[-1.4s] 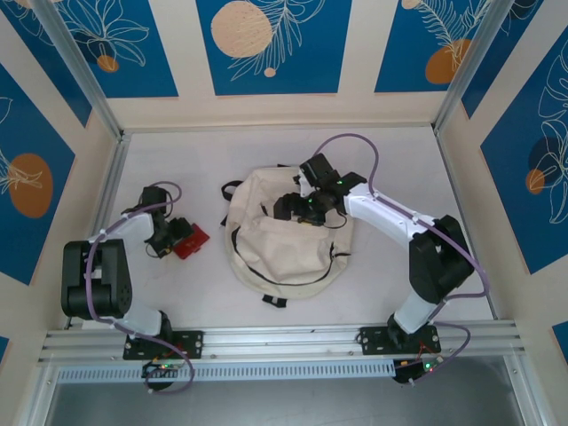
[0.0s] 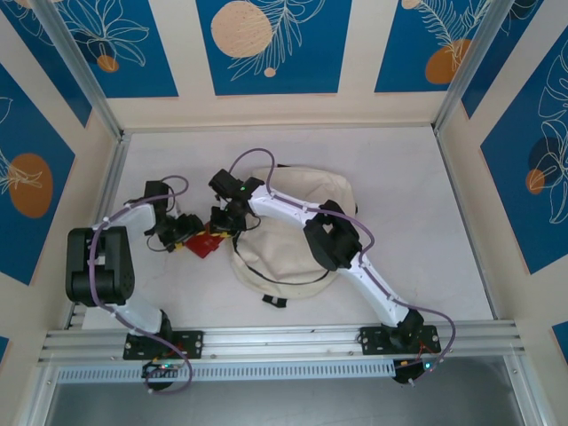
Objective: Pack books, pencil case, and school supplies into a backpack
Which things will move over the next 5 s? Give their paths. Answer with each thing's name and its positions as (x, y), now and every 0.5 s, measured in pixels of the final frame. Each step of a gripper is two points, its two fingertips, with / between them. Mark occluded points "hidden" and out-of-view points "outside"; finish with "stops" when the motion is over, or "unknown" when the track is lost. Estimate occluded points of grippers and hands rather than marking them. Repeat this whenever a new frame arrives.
red wallet: (203, 241) (211, 241) (209, 212) (242, 215) (260, 219) (278, 222) (288, 222) (289, 220) (291, 220) (294, 221) (297, 222)
robot's left gripper: (184, 242)/(201, 232) (197, 241)/(202, 238) (195, 212)/(197, 211) (243, 212)/(244, 211) (245, 214)/(246, 213) (267, 222)/(268, 222) (282, 220)/(283, 220) (284, 206)/(286, 204) (258, 219)/(272, 209) (248, 228)/(256, 222) (248, 230)/(256, 225)
robot's right gripper: (215, 229)/(221, 230) (219, 228)/(225, 229) (234, 199)/(249, 201) (287, 202)/(306, 202) (294, 199)/(297, 198) (291, 184)/(292, 184) (289, 183)/(291, 183) (289, 184)/(291, 184) (297, 196)/(305, 196) (287, 226)/(291, 226) (298, 202)/(302, 202)

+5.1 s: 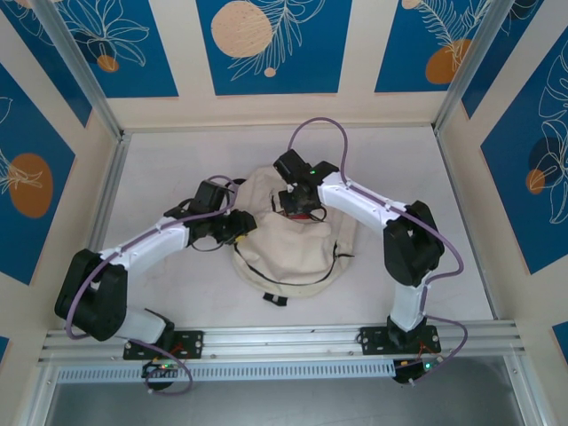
robot's left gripper: (246, 229)/(255, 224) (231, 217)/(243, 209) (236, 217)/(248, 209) (255, 215)/(266, 205) (262, 208)/(262, 208) (253, 207)/(253, 207) (218, 199)/(240, 186) (136, 207)/(168, 194) (152, 208)/(184, 206) (169, 202)/(199, 204) (169, 201)/(199, 203)
robot's right gripper: (294, 203)/(299, 202) (265, 195)/(280, 192) (270, 198)/(272, 197) (273, 190)/(273, 190) (284, 195)/(285, 195) (339, 209)/(339, 209) (344, 188)/(377, 198) (397, 189)/(429, 202) (376, 198)/(406, 205) (365, 198)/(394, 201) (368, 195)/(397, 198)

